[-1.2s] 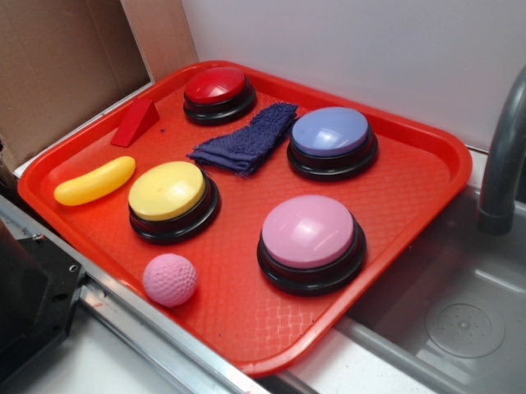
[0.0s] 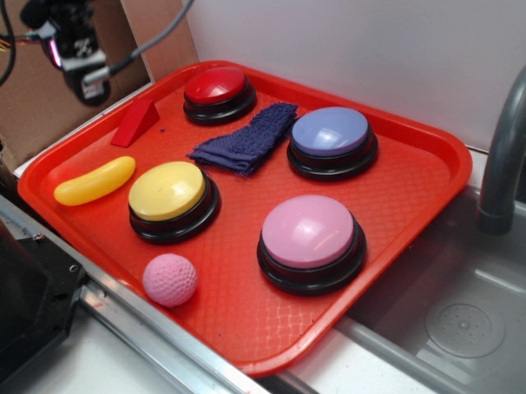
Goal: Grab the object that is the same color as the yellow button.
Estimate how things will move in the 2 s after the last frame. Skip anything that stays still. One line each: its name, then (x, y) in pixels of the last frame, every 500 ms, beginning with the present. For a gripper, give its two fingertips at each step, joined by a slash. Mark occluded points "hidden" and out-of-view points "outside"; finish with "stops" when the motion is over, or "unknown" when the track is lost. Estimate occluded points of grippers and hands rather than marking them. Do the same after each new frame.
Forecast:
robot's right gripper: (79, 68)/(104, 94) (91, 138)/(104, 167) (76, 172)/(90, 198) (74, 194)/(86, 214) (89, 193)/(100, 213)

